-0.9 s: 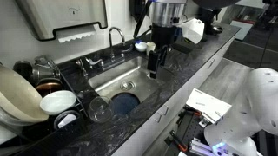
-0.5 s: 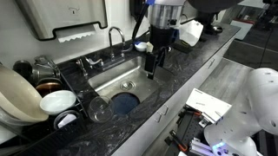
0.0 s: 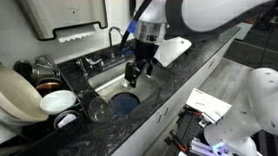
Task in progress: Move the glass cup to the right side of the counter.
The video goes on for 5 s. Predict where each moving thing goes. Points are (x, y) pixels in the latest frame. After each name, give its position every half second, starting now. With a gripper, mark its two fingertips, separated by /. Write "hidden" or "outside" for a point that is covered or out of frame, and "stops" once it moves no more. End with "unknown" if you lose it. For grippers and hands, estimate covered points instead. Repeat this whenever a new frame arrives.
clear glass cup: (101, 109) (101, 109) (101, 109) (101, 109) (101, 109) (100, 108) (101, 95) (125, 74) (146, 67) (150, 64) (153, 62)
gripper: (147, 74)/(133, 85) (135, 88)/(119, 99) (125, 94)/(107, 102) (119, 100)/(101, 105) (117, 100)/(103, 104) (114, 103)/(109, 104) (114, 94)/(113, 94) (137, 74)/(136, 74) (155, 68)/(154, 68) (159, 66)/(159, 66) (162, 64)/(162, 64)

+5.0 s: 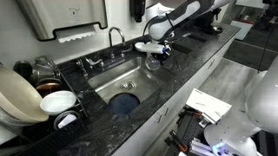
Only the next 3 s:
clear glass cup: (153, 62) (167, 60) (175, 61) (173, 58) (173, 54) stops
gripper: (162, 64)/(162, 64) (175, 61)/(175, 61) (181, 63)/(180, 63) (175, 60)/(175, 60) (175, 55)/(175, 55) (176, 54)/(175, 53) (180, 40)/(177, 41)

